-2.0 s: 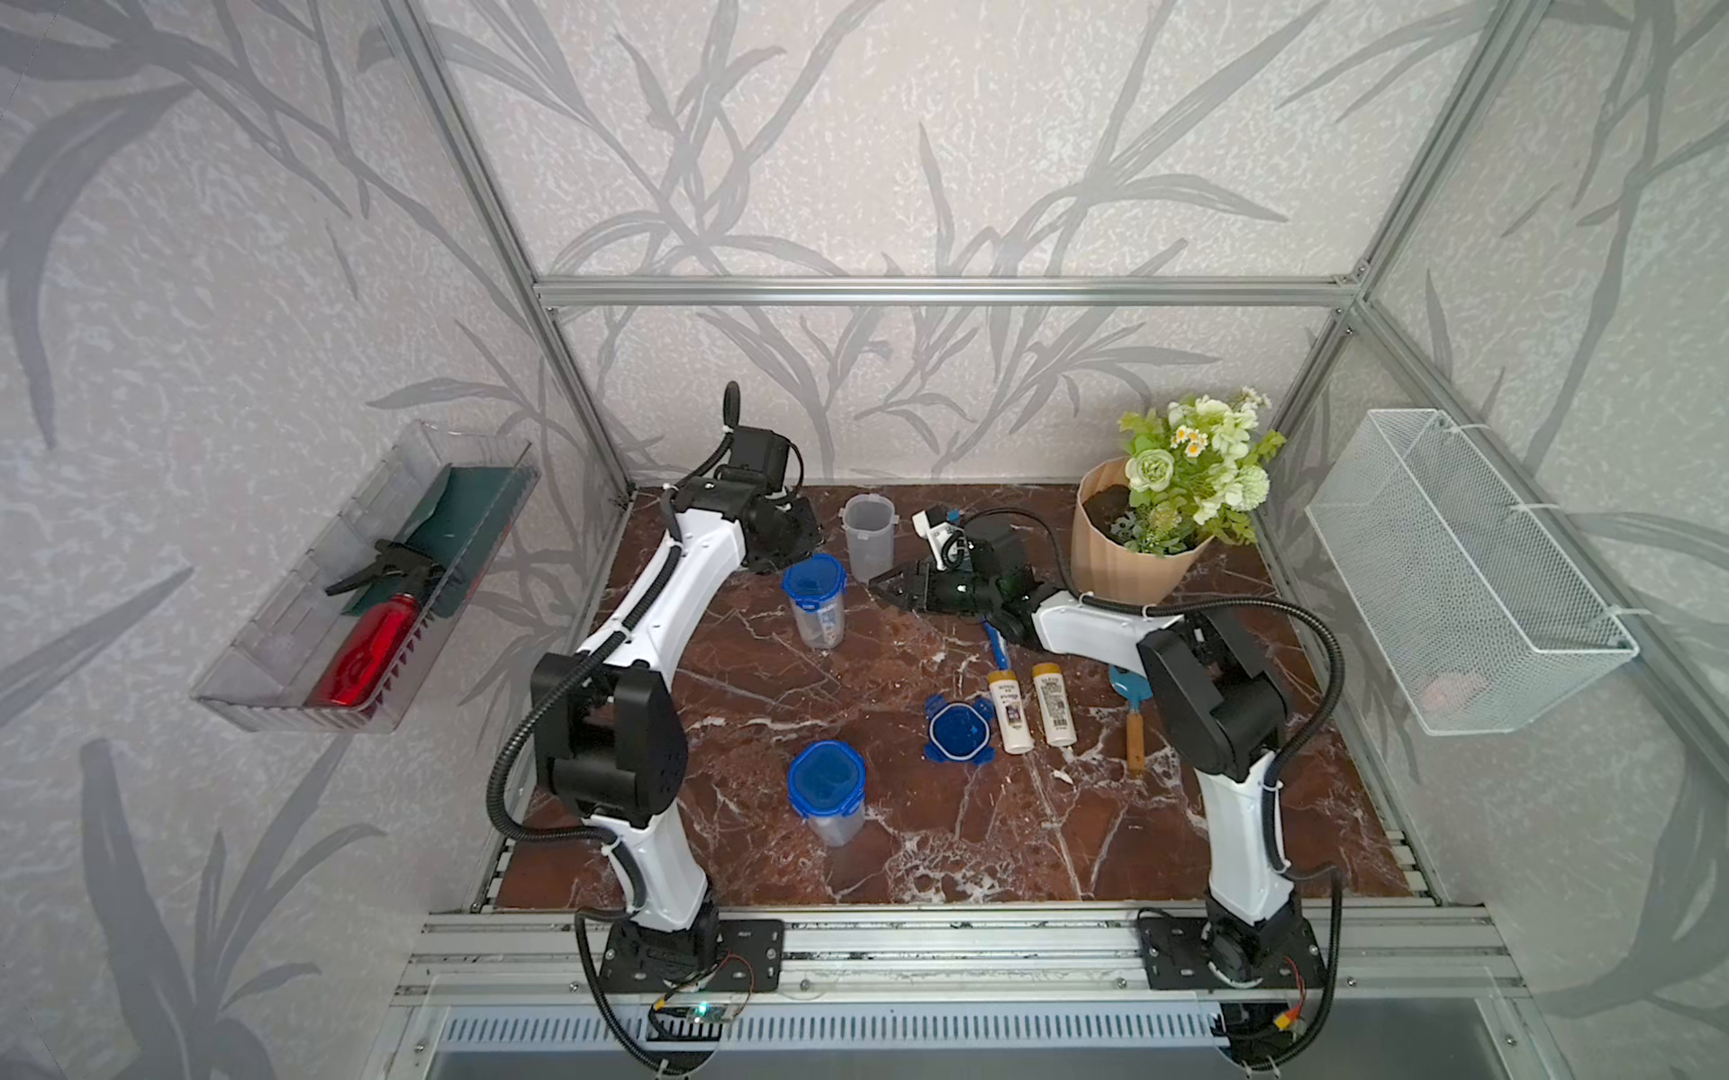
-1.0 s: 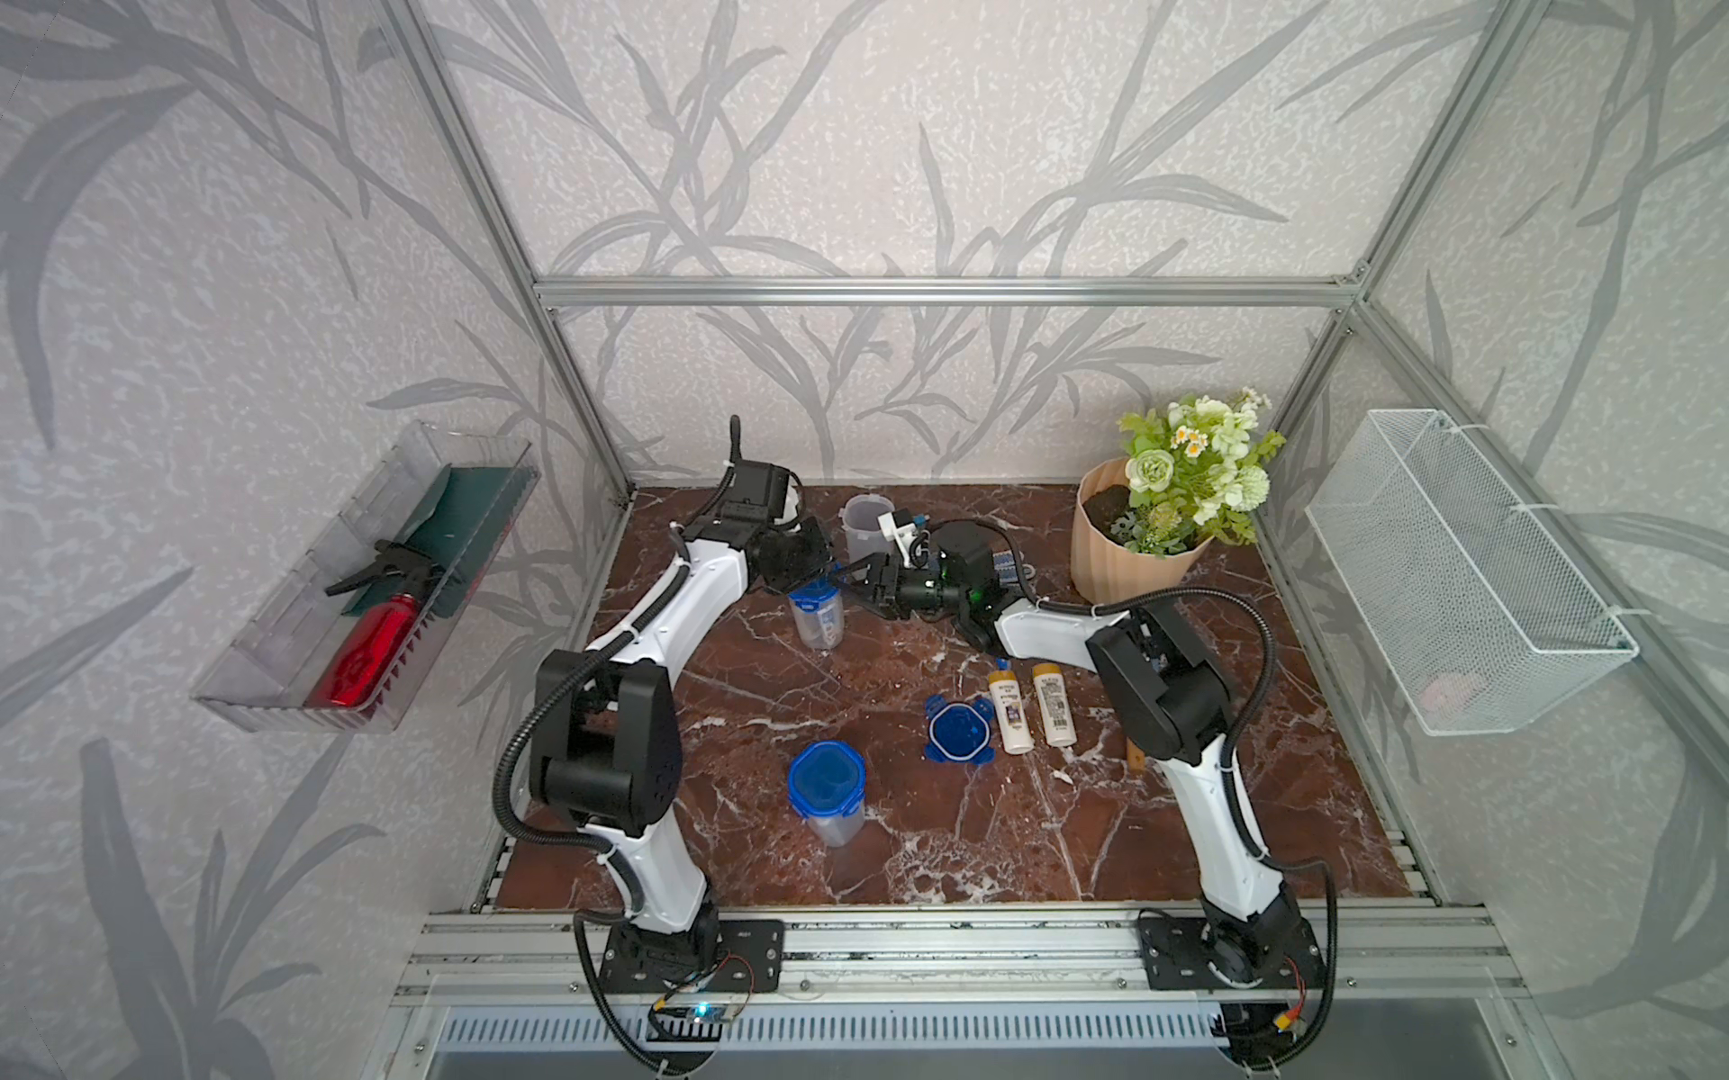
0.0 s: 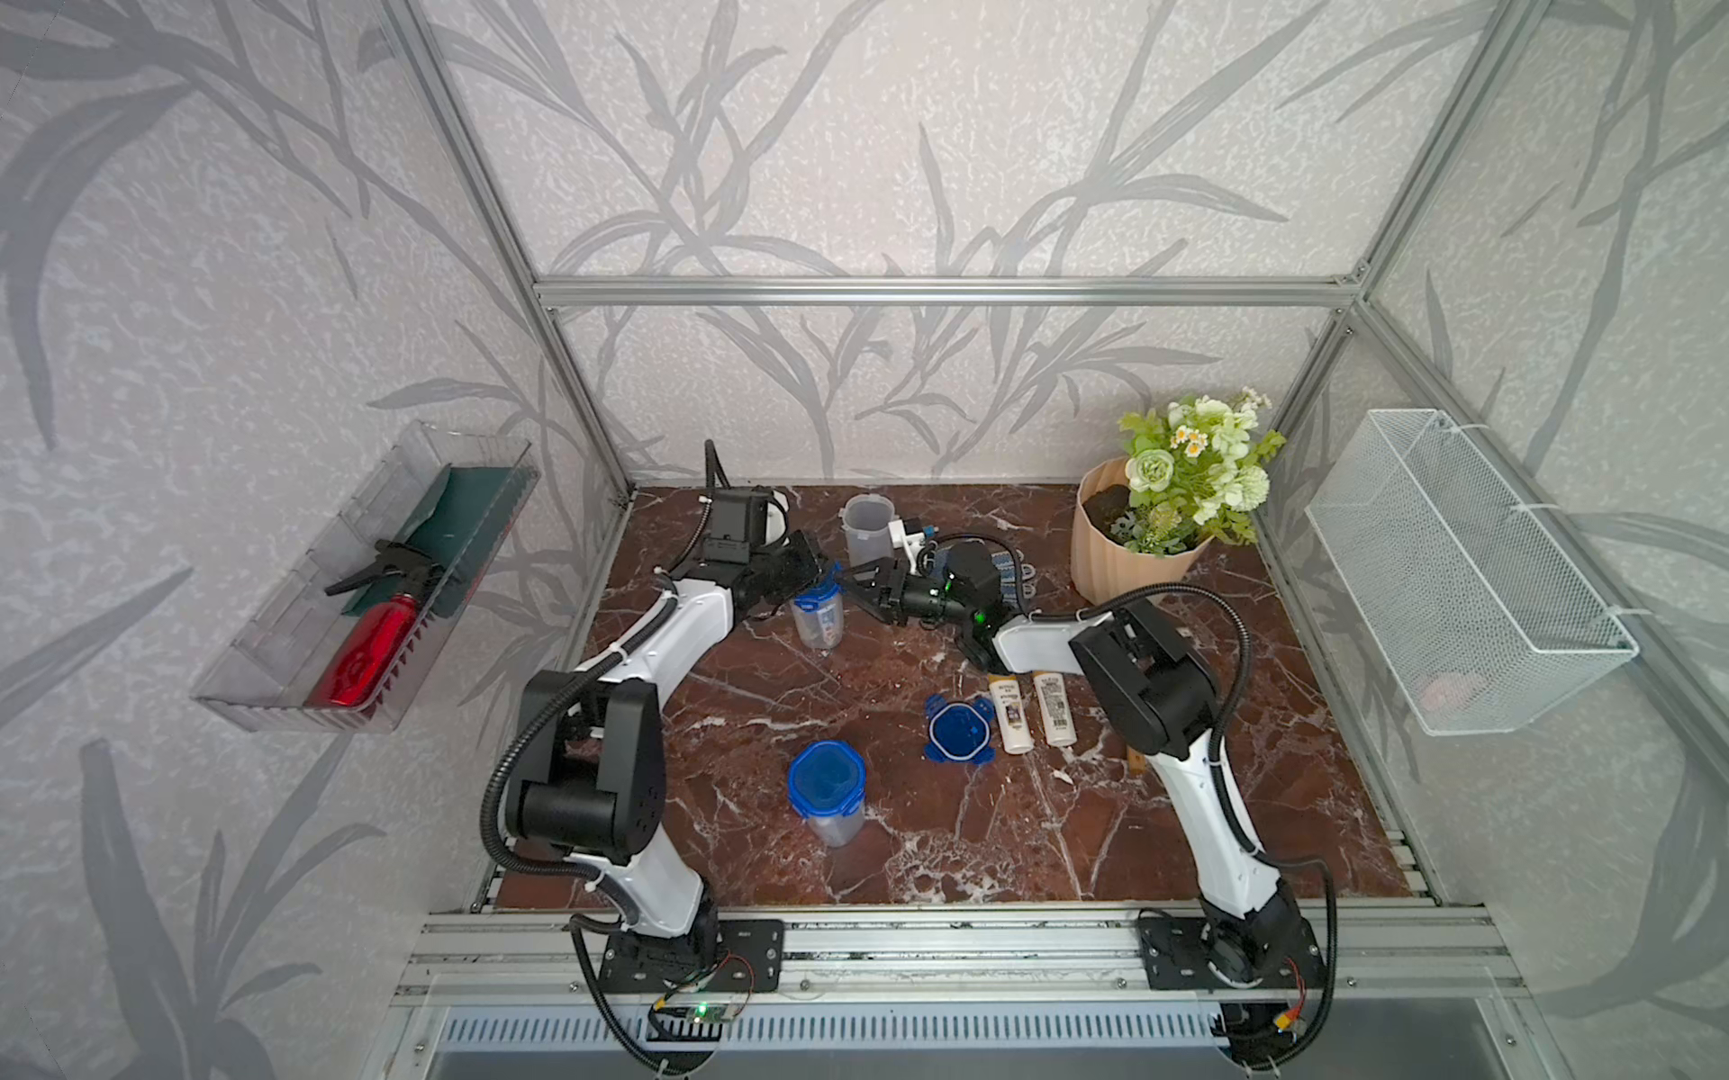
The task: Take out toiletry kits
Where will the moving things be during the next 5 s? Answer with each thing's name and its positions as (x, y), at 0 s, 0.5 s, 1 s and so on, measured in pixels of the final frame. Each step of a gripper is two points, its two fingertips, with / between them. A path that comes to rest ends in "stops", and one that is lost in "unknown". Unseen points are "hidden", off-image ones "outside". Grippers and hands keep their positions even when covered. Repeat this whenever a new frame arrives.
robot's left gripper: (827, 569)/(827, 569) (828, 572)/(828, 572) (828, 573)/(828, 573) (828, 575)/(828, 575) (813, 573)/(831, 558) (776, 552)/(791, 540) (774, 555)/(786, 544) (767, 592)/(781, 581) (751, 573)/(766, 561) (812, 570)/(812, 570) (823, 570)/(823, 570)
robot's right gripper: (834, 576)/(839, 588) (836, 576)/(841, 586) (840, 574)/(845, 584) (859, 513)/(861, 516) (849, 592)/(850, 592) (827, 612)/(827, 612) (824, 590)/(824, 590) (829, 563)/(829, 563) (843, 571)/(843, 571) (868, 579)/(884, 576) (840, 583)/(856, 589)

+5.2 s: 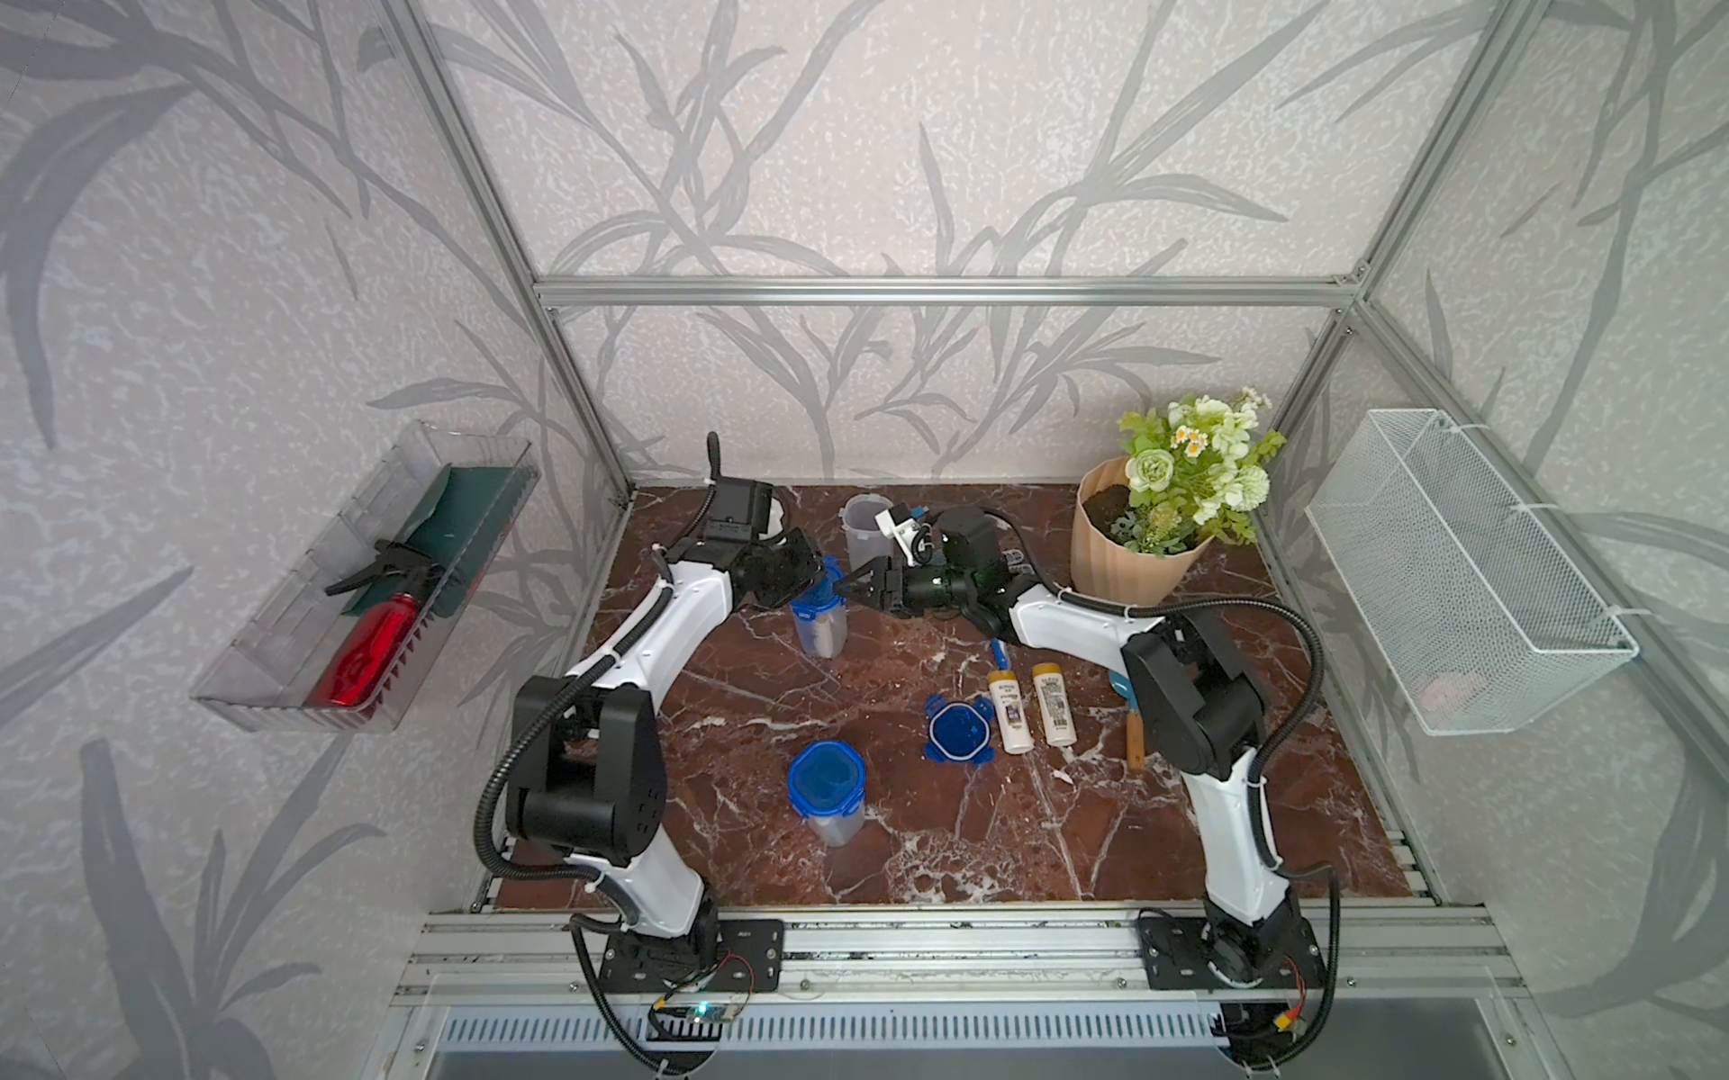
robot's left gripper: (824, 571)/(824, 571) (831, 578)/(831, 578) (829, 586)/(829, 586) (829, 591)/(829, 591) (828, 590)/(828, 590) (829, 588)/(830, 588) (826, 586)/(826, 586) (822, 587)/(822, 587) (795, 556)/(795, 556) (762, 558)/(762, 558) (773, 549)/(773, 549)
robot's right gripper: (833, 590)/(848, 597) (829, 596)/(840, 606) (830, 594)/(838, 604) (837, 593)/(840, 602) (841, 592)/(843, 599) (843, 593)/(846, 600) (855, 542)/(854, 545) (842, 616)/(845, 616) (833, 623)/(833, 623) (828, 618)/(828, 618) (836, 587)/(836, 587)

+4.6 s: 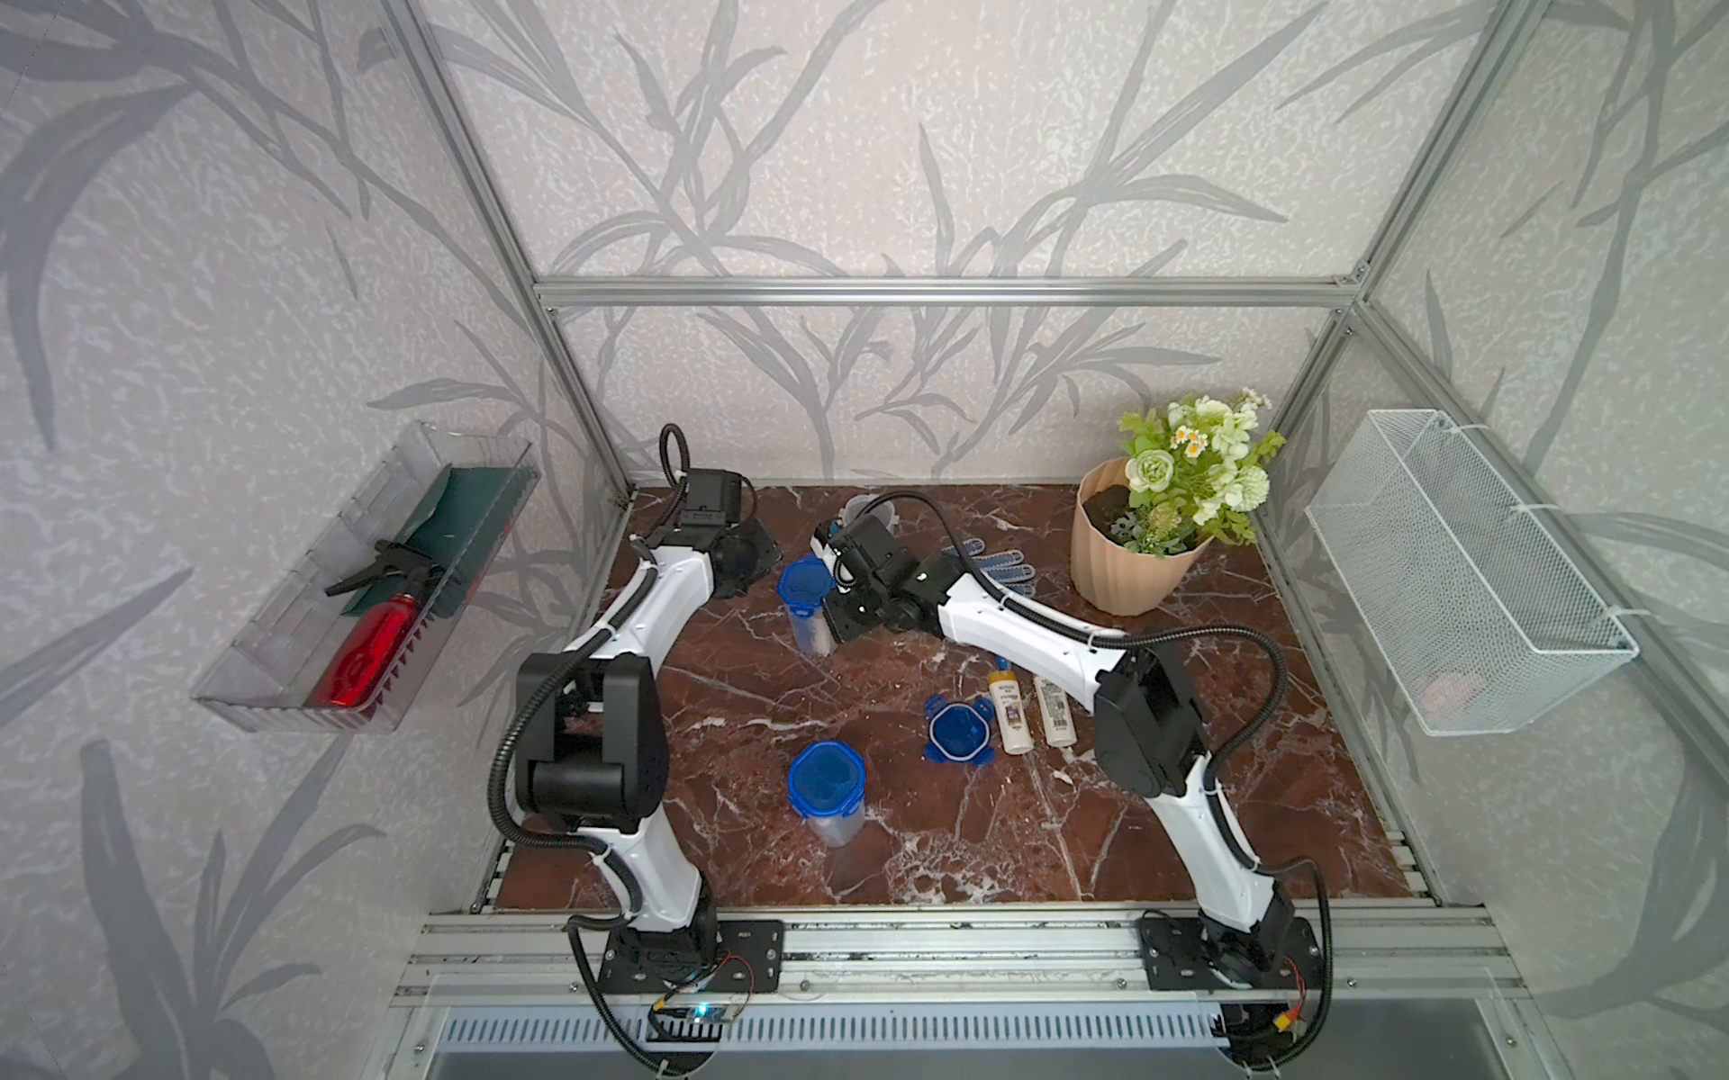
robot's left gripper: (762, 560)/(762, 560) (778, 549)/(778, 549) (780, 587)/(781, 587) (769, 560)/(770, 560) (808, 563)/(808, 563) (812, 556)/(812, 556) (814, 554)/(814, 554) (819, 560)/(819, 559) stops
robot's right gripper: (829, 611)/(830, 611) (837, 579)/(837, 579) (843, 564)/(843, 564) (882, 615)/(882, 615) (842, 598)/(863, 596) (823, 605)/(842, 609) (823, 588)/(836, 594) stops

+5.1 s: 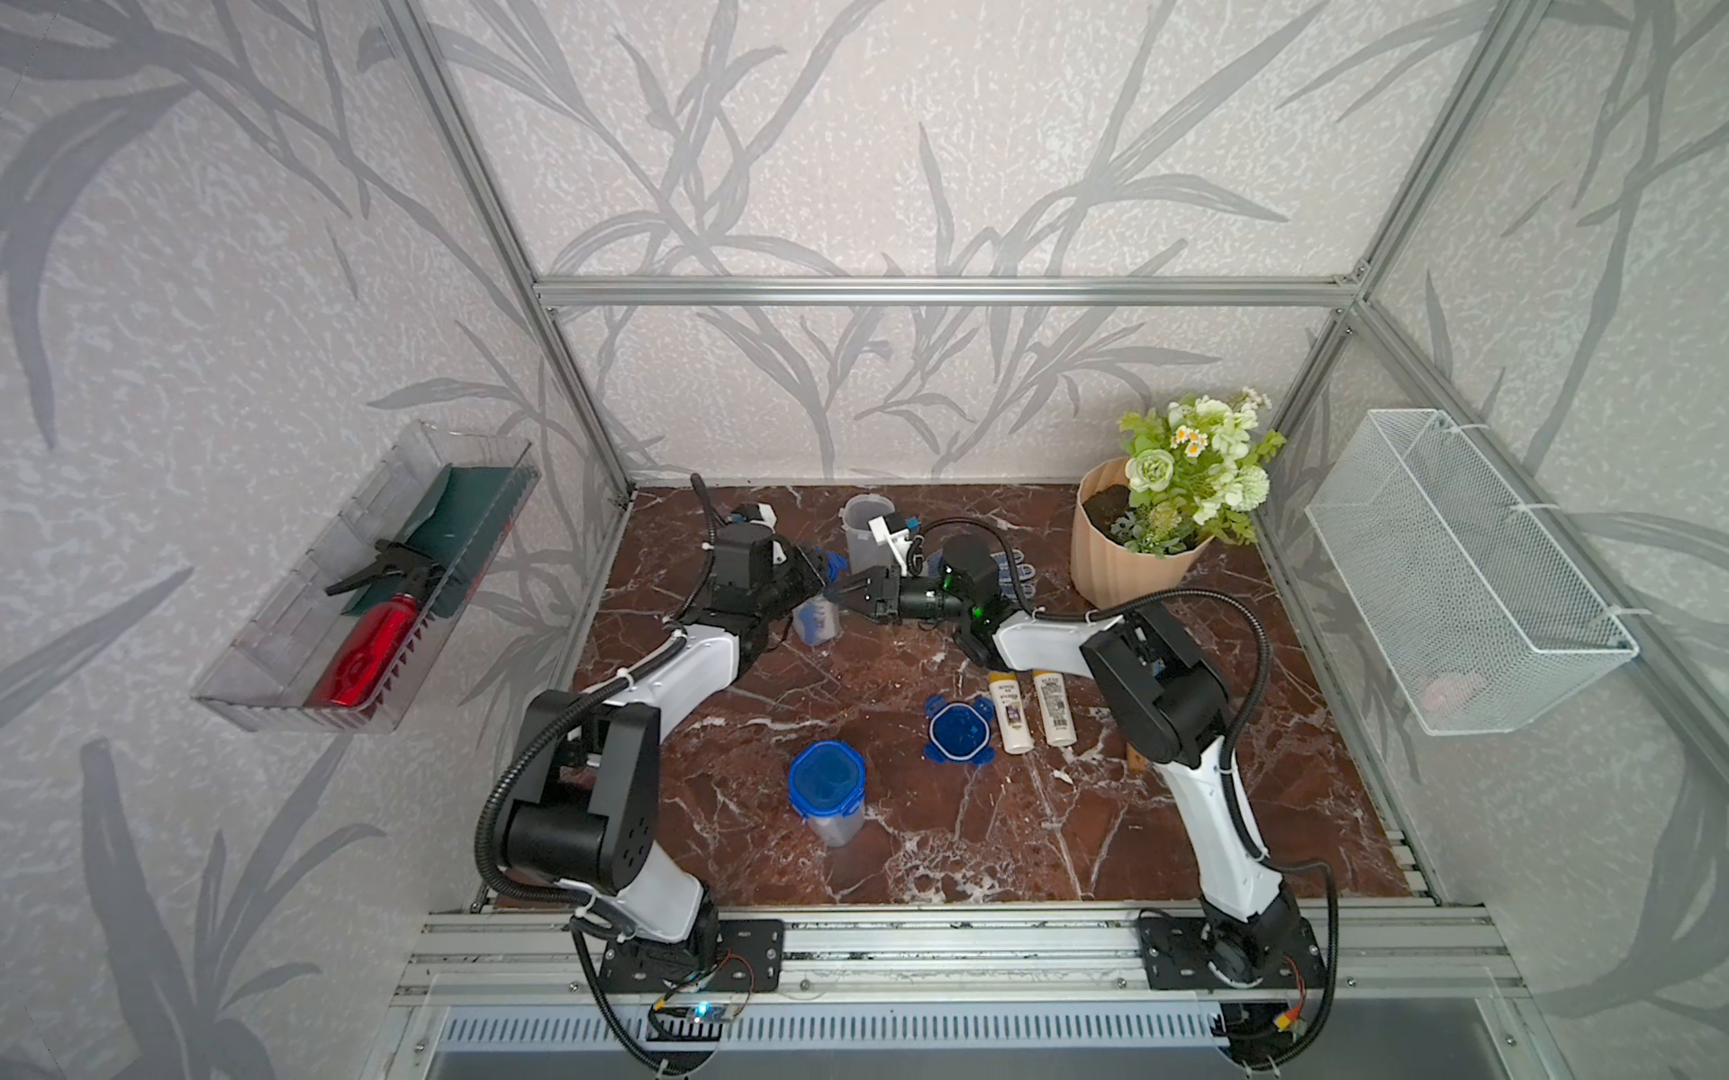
robot's left gripper: (823, 571)/(823, 570) (822, 567)/(822, 567) (822, 576)/(823, 576) (768, 571)/(770, 570) (756, 632)/(773, 601) (769, 604)/(773, 575) (777, 593)/(774, 579) stops
robot's right gripper: (825, 591)/(828, 594) (828, 578)/(832, 580) (836, 579)/(848, 581) (824, 560)/(824, 560) (782, 561)/(782, 561) stops

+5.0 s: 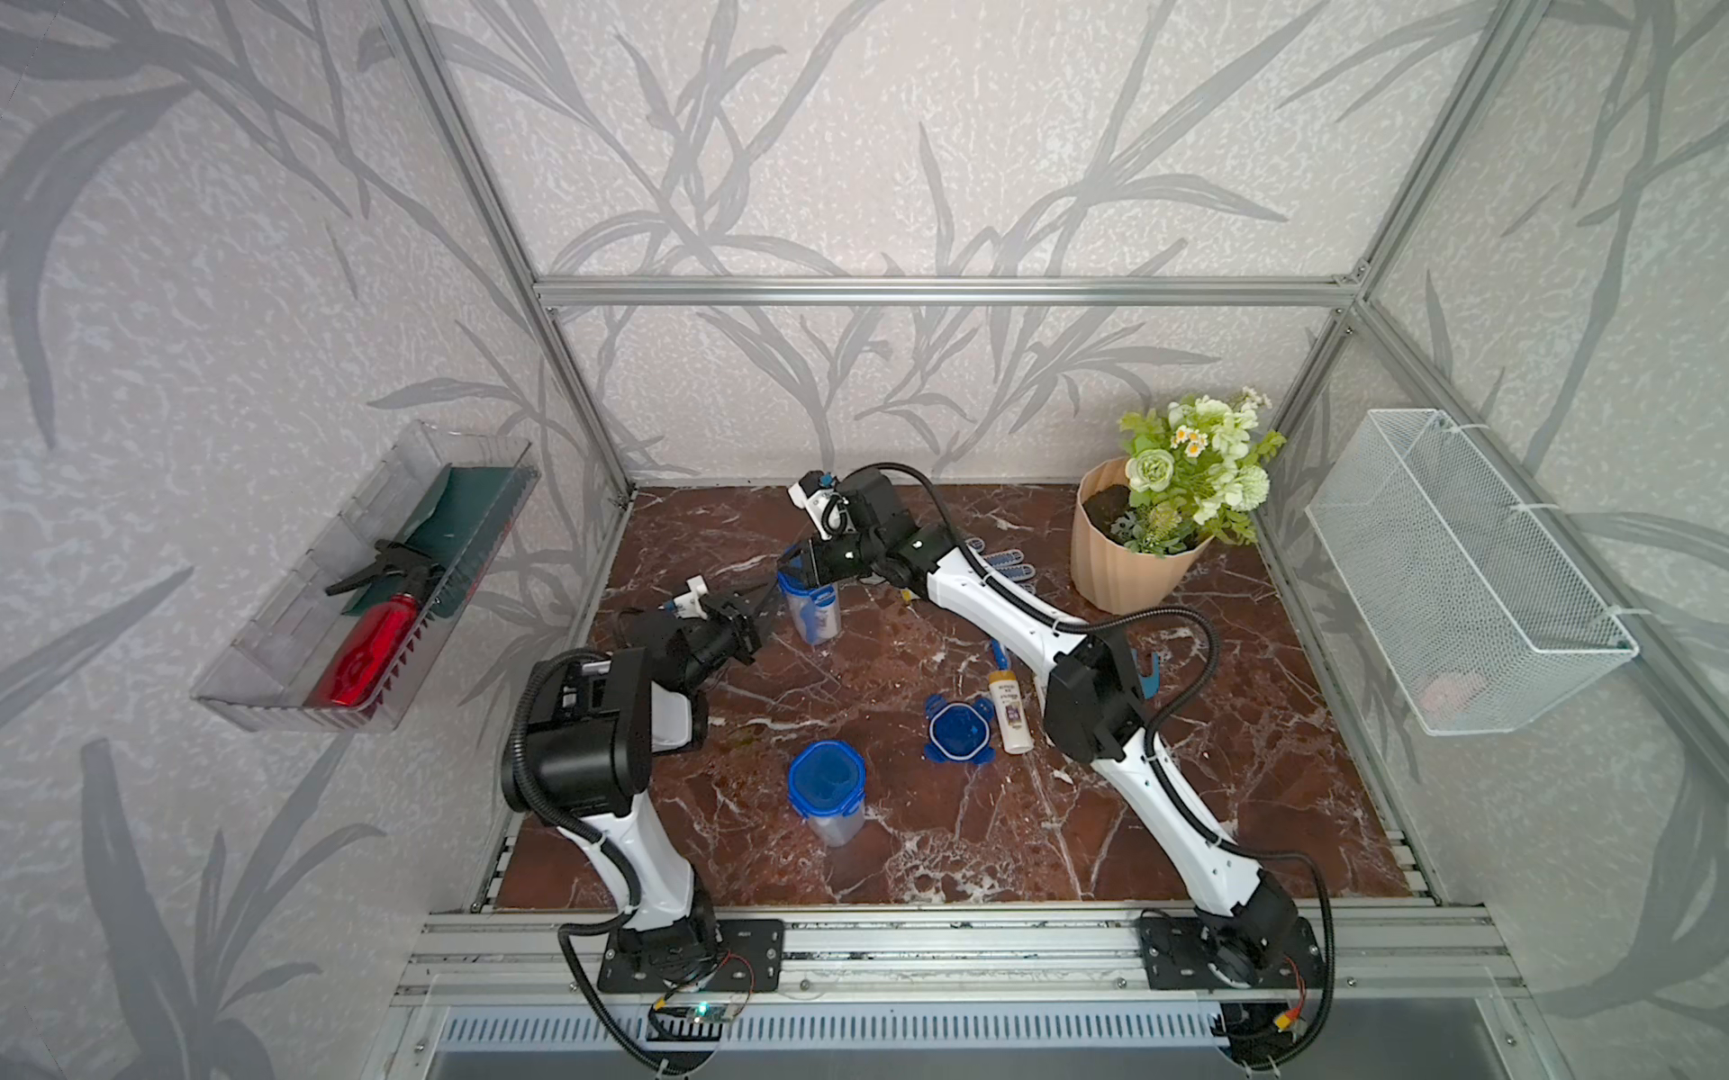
robot's left gripper: (780, 595)/(777, 583) (756, 569)/(751, 559) (766, 600)/(761, 571) (787, 605)/(782, 577) (782, 591)/(776, 567) (781, 597)/(773, 572) (766, 573)/(757, 552) (757, 564)/(751, 543) (751, 559)/(753, 555) (799, 556)/(801, 554) (806, 567)/(807, 566)
robot's right gripper: (782, 568)/(782, 568) (784, 566)/(784, 566) (784, 566)/(784, 566) (784, 566)/(784, 566) (785, 565)/(785, 565) (785, 567)/(785, 567) (789, 563)/(789, 563) (786, 568)/(786, 568) (819, 583)/(821, 582) (835, 578)/(842, 578) (809, 586)/(834, 583)

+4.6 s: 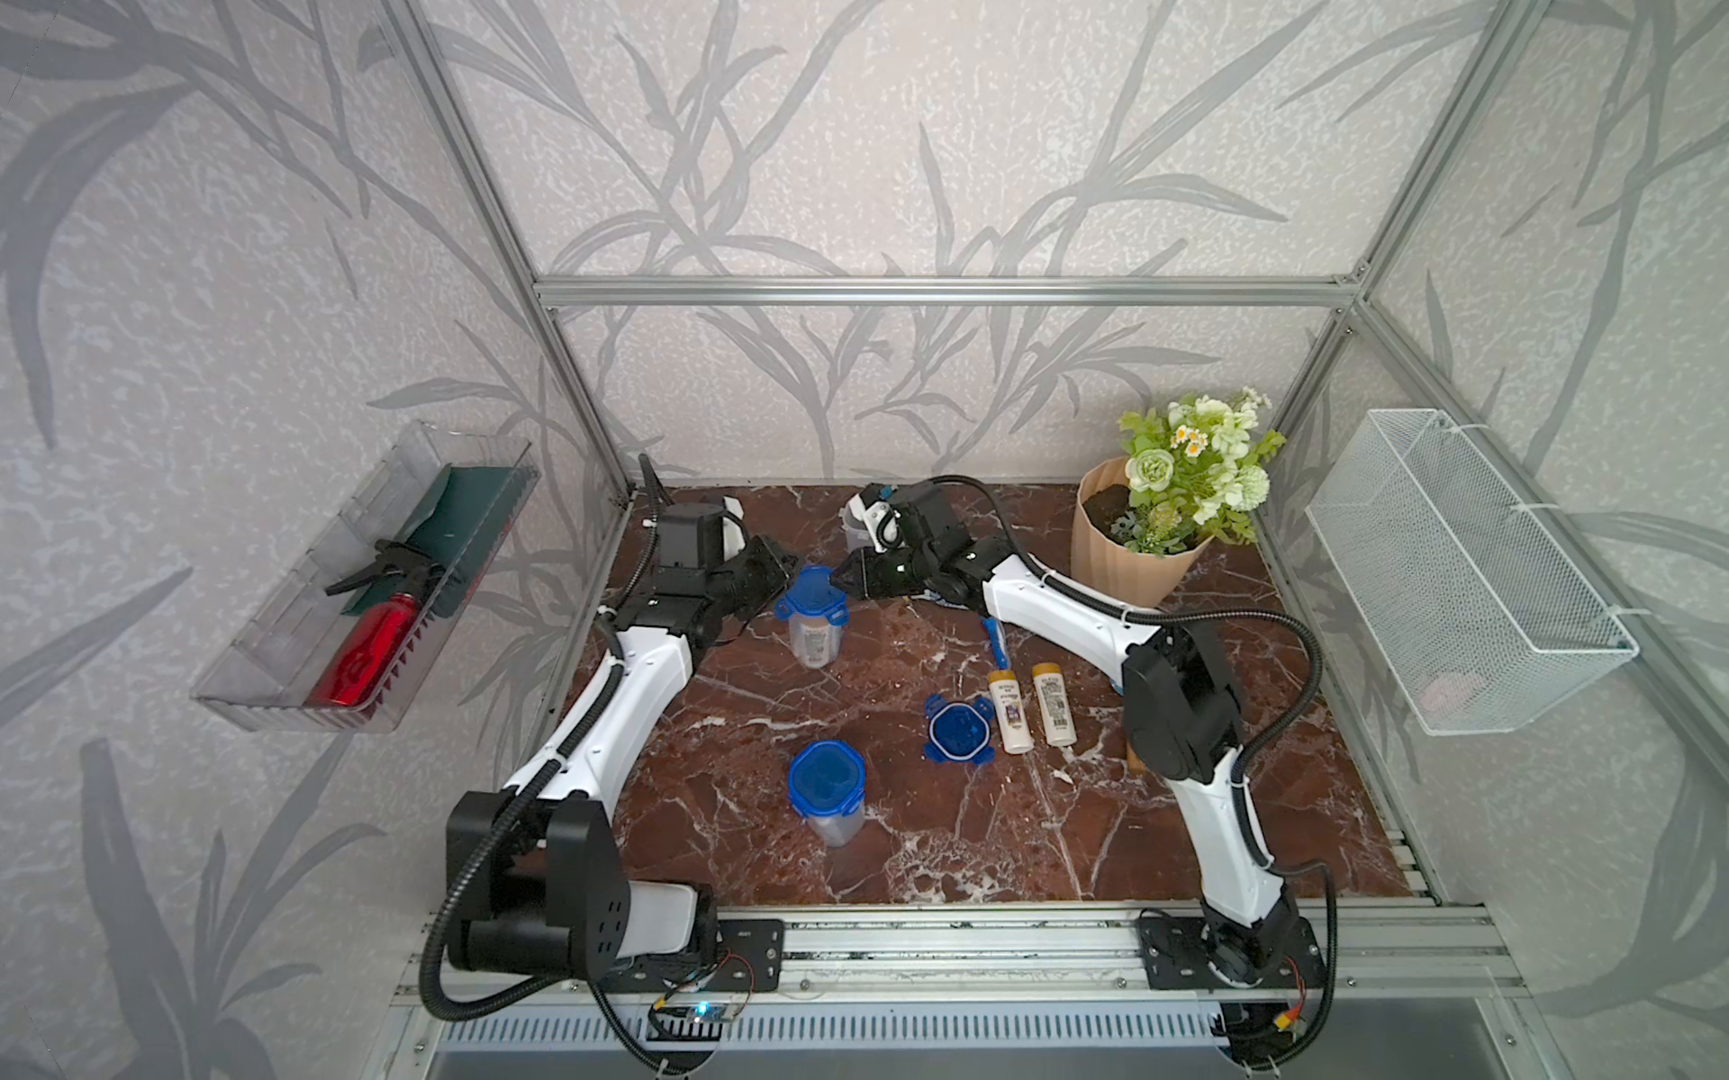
blue snap-on lid: (813, 594) (808, 600) (803, 606) (802, 609) (799, 610) (809, 612) (829, 615) (948, 660) (1057, 756) (1082, 789) (1078, 790)
robot's left gripper: (801, 560)/(803, 558) (808, 571)/(809, 570) (813, 581)/(813, 581) (813, 583)/(813, 583) (812, 582)/(812, 582) (790, 570)/(799, 563) (780, 574)/(795, 562) (764, 586)/(796, 563) (763, 588)/(795, 565) (745, 601)/(782, 576) (749, 625)/(784, 605)
robot's right gripper: (828, 580)/(835, 580) (813, 586)/(840, 583) (810, 567)/(829, 568) (808, 573)/(828, 575) (815, 577)/(817, 577) (807, 571)/(808, 571) (801, 572)/(801, 572) (956, 586)/(957, 586) (1043, 714)/(1044, 713) (1026, 775)/(1039, 770) (979, 763)/(1011, 752)

